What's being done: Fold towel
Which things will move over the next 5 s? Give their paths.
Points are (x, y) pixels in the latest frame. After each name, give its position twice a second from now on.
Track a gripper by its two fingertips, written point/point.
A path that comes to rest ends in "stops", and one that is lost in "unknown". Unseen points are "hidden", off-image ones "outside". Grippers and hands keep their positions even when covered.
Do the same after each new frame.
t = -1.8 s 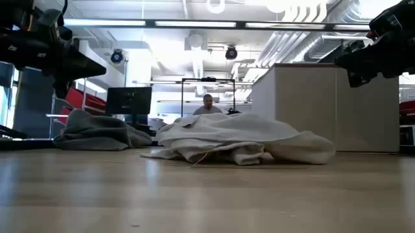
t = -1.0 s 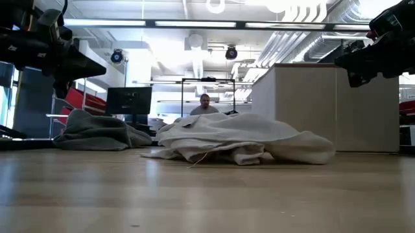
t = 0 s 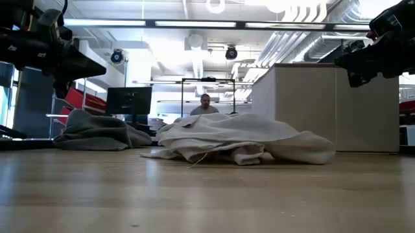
left gripper: (106, 72)/(106, 69) (106, 72)/(106, 69) (106, 68)/(106, 65) (107, 26)/(107, 25) outside outside outside outside (175, 42)/(182, 34) (169, 101)/(183, 90) (164, 136)/(182, 126)
right gripper: (335, 63)/(335, 60) (330, 66)/(330, 63) (327, 63)/(327, 60) (327, 24)/(327, 23) outside outside outside outside outside outside outside

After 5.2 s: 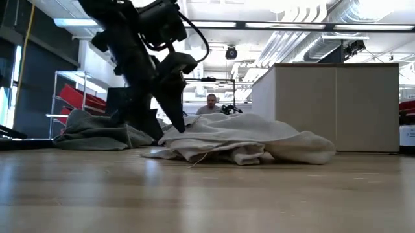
white plaid towel: (239, 140) (240, 138) (232, 121) (215, 123) (197, 125) (188, 128) (189, 134) (188, 134) (188, 135) (174, 111) (139, 131)
left gripper: (163, 142)/(183, 132) (169, 135)/(174, 133) (193, 51)/(196, 49) (172, 47)/(175, 45) (151, 43)/(155, 41) (145, 48)/(151, 41) (161, 66)/(170, 47) (167, 69)/(177, 57) (171, 79)/(178, 80) outside (0, 23)/(3, 19)
right gripper: outside outside outside outside outside (279, 0)/(281, 0) (275, 0)/(277, 0) (272, 7)/(270, 5) (279, 17)/(275, 14) (276, 17)/(272, 14) (205, 59)/(200, 47)

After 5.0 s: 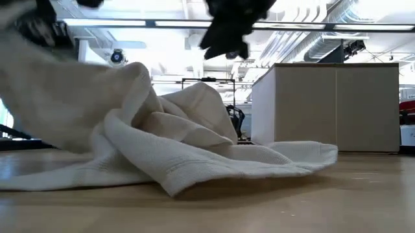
white plaid towel: (139, 131) (143, 138) (147, 134) (159, 126) (162, 95) (211, 118) (204, 121) (198, 121) (197, 126) (197, 129) (198, 129)
left gripper: (0, 23)/(3, 19) (0, 74)/(0, 74) (0, 61)/(0, 61) (0, 32)/(0, 32) outside (97, 32)/(91, 35) (64, 55)/(53, 49) (42, 47)/(17, 36) outside (30, 42)/(0, 34) (24, 113)/(0, 111)
right gripper: (205, 59)/(200, 47) (170, 91)/(165, 85) (173, 89)/(169, 87) (191, 49)/(187, 47) outside (334, 0)/(331, 0) (333, 16)/(329, 15) (328, 24)/(324, 22) (322, 32)/(318, 30) (320, 36)/(316, 35) (324, 35)/(320, 34)

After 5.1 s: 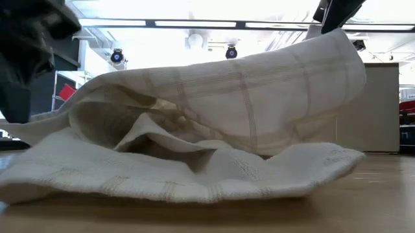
white plaid towel: (198, 129) (196, 128) (179, 121) (161, 102) (145, 82) (142, 61) (154, 60) (204, 50) (367, 20) (306, 49) (182, 94)
left gripper: (23, 127)/(0, 126) (28, 122)/(8, 122) (31, 55)/(23, 55) outside outside outside outside outside outside outside outside
right gripper: (325, 35)/(321, 34) (323, 31)/(319, 30) (308, 6)/(304, 5) outside outside outside outside outside outside outside outside

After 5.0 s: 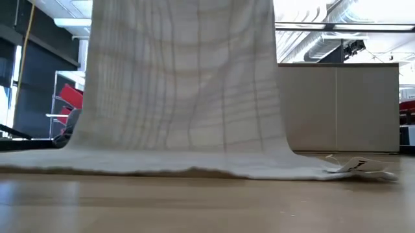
white plaid towel: (182, 94) (185, 106) (183, 112) (183, 106) (182, 108) (173, 120) (183, 132) (201, 167) (201, 167) (200, 169) (196, 173)
left gripper: outside (95, 6)/(97, 5) (80, 25)/(83, 23) (106, 6)/(109, 5) (68, 11)/(72, 10) (11, 23)/(16, 21) (0, 51)/(0, 49) (9, 80)/(10, 74) (57, 105)/(59, 101) (78, 118)/(82, 115) (59, 111)/(63, 109)
right gripper: outside (263, 0)/(259, 0) (269, 15)/(266, 13) (266, 4)/(263, 3) (273, 2)/(270, 1) (326, 32)/(321, 30) (361, 61)/(361, 54) (359, 76)/(383, 54) (306, 106)/(313, 95) (281, 125)/(277, 121) (298, 126)/(294, 122)

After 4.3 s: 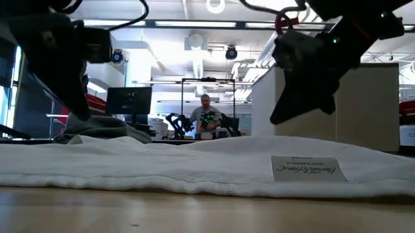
white plaid towel: (201, 167) (198, 172) (195, 176) (191, 181) (195, 181) (202, 182) stops
left gripper: (85, 120)/(89, 118) (66, 114)/(71, 111) (48, 107)/(53, 105) (29, 100)/(34, 98) (38, 116)/(43, 114) (34, 125)/(39, 124) (41, 131)/(46, 129) (52, 129)/(60, 126) (58, 113)/(71, 109) (62, 130)/(78, 127) (65, 146)/(86, 144)
right gripper: (274, 124)/(270, 120) (291, 125)/(287, 122) (308, 126)/(304, 123) (324, 127)/(320, 124) (329, 149)/(324, 146) (333, 142)/(328, 139) (334, 149)/(329, 145) (329, 159)/(323, 156) (314, 154)/(308, 150) (310, 153)/(305, 149) (307, 151)/(302, 148)

